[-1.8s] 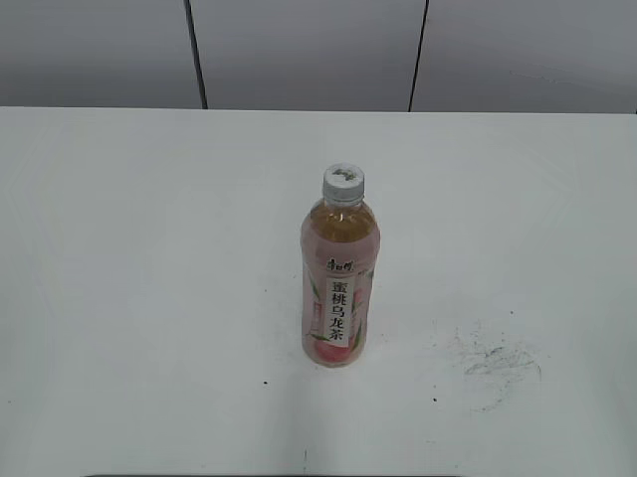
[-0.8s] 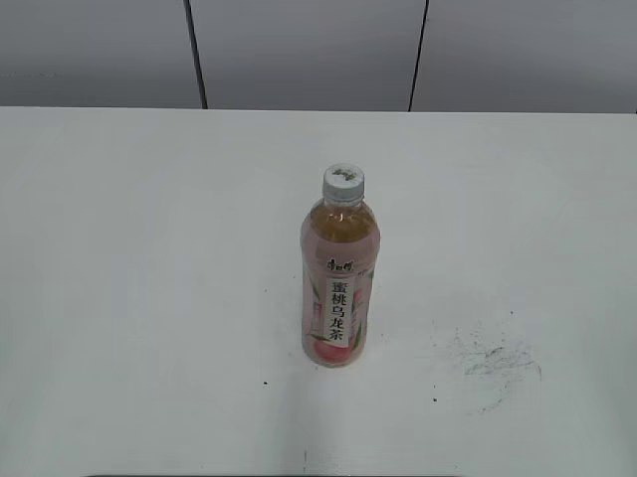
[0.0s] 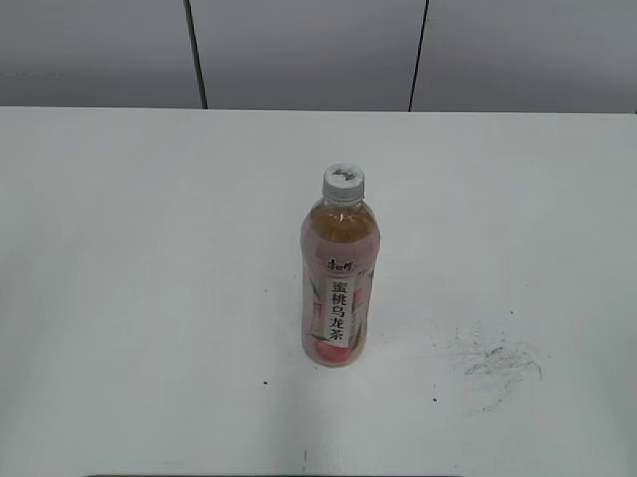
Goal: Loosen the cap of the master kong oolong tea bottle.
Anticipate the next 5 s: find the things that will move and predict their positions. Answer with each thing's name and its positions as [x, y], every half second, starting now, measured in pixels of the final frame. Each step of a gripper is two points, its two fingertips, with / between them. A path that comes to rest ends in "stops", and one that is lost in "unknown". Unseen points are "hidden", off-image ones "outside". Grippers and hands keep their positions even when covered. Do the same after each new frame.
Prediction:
robot's left gripper: outside outside [26, 12]/[77, 16] [91, 159]/[144, 171] [144, 161]/[189, 180] [230, 227]/[265, 270] [276, 224]/[304, 272] [315, 219]/[340, 265] [355, 214]/[384, 256] [373, 205]/[401, 246] [376, 215]/[398, 248]

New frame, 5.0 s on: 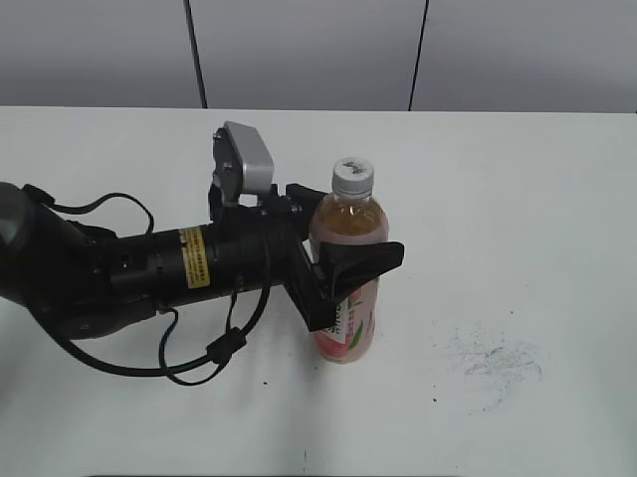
robot's right gripper: outside outside outside outside outside [485, 79]/[528, 57] [339, 83]/[390, 69] [331, 178]/[383, 163] [332, 191]/[383, 176] [331, 191]/[378, 178] [326, 183]/[371, 171]

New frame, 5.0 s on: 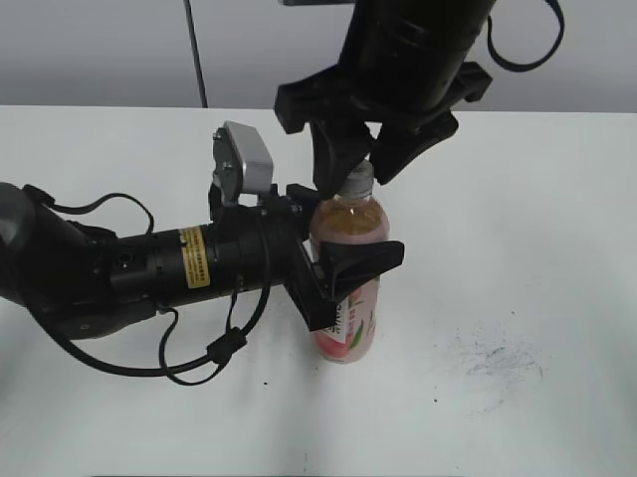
white bottle cap: [353, 176] [353, 176] [353, 176] [353, 176] [349, 177] [349, 180] [350, 183] [352, 186] [355, 189] stops
robot's left gripper: [377, 215]/[398, 247] [377, 215]/[398, 246] [377, 215]/[398, 247] [377, 215]/[398, 247] [376, 214]/[397, 246] [377, 218]/[398, 250] [381, 222]/[400, 258] [383, 226]/[401, 262] [386, 229]/[404, 267] stops
robot's right gripper: [327, 189]/[372, 177] [325, 173]/[368, 162] [328, 184]/[370, 172] [339, 182]/[367, 173] [340, 185]/[362, 170] [349, 190]/[353, 165] [360, 192]/[343, 165] [365, 188]/[331, 174] [359, 212]/[333, 149] [327, 193]/[365, 166] [338, 216]/[376, 195]

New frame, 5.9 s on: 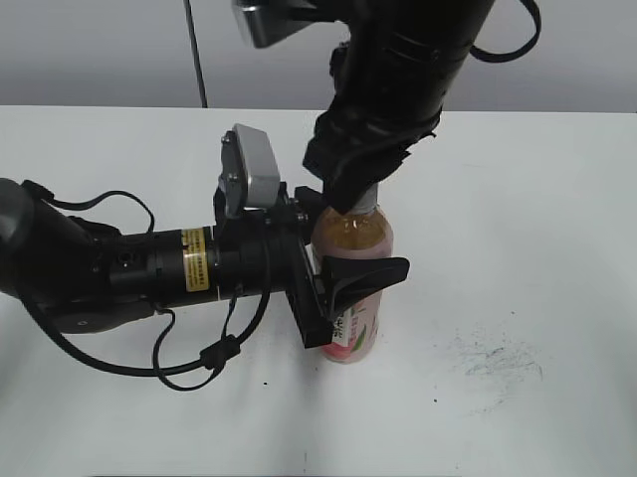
robot's right gripper: [344, 201]/[362, 181] [355, 207]/[345, 179] [369, 201]/[334, 187] [373, 207]/[331, 173] [354, 210]/[366, 162] [343, 199]/[379, 174] [350, 197]/[369, 177] [367, 202]/[351, 175] [376, 194]/[340, 186] [386, 201]/[336, 169] [357, 204]/[388, 158]

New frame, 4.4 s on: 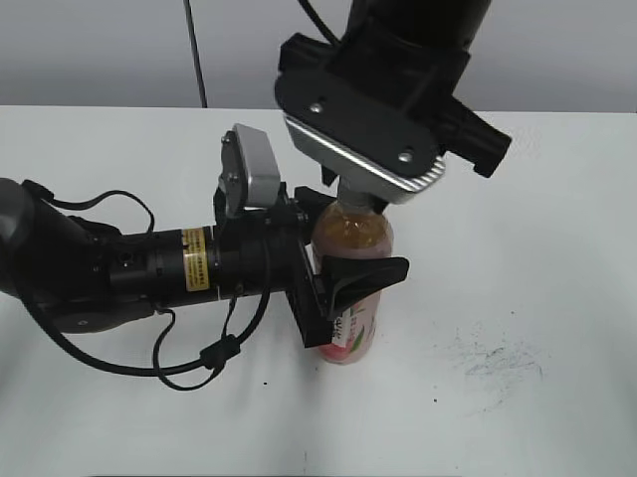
robot's right gripper: [379, 197]/[339, 179] [367, 208]/[380, 154] [332, 192]/[388, 179] [339, 193]/[370, 184] [347, 206]/[350, 179] [369, 204]/[335, 186] [371, 198]/[334, 189] [371, 216]/[345, 158] [330, 196]/[387, 173] [329, 187]/[388, 174] [340, 205]/[390, 192]

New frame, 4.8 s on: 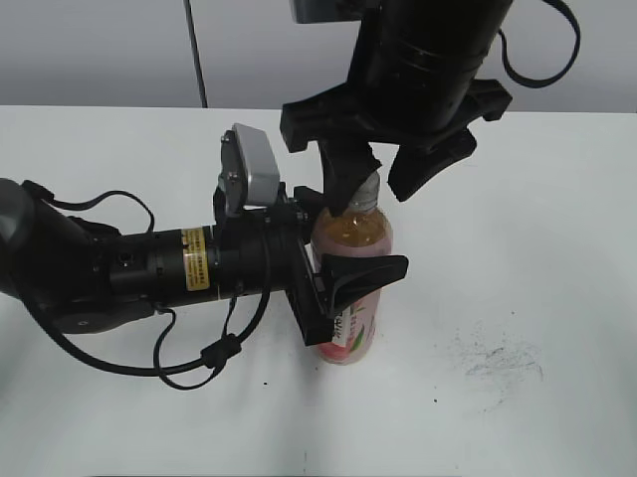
white bottle cap: [358, 186] [358, 186] [359, 186] [359, 186] [359, 186] [360, 186] [362, 182] [375, 167] [388, 151] [459, 120] [533, 131]
robot's right gripper: [338, 204]/[392, 191] [338, 194]/[389, 181] [337, 199]/[387, 185] [349, 200]/[373, 184] [367, 205]/[356, 177] [372, 196]/[336, 187] [370, 186]/[336, 190] [372, 181]/[339, 186] [363, 171]/[330, 176] [470, 127]/[441, 108] [555, 129]/[567, 107]

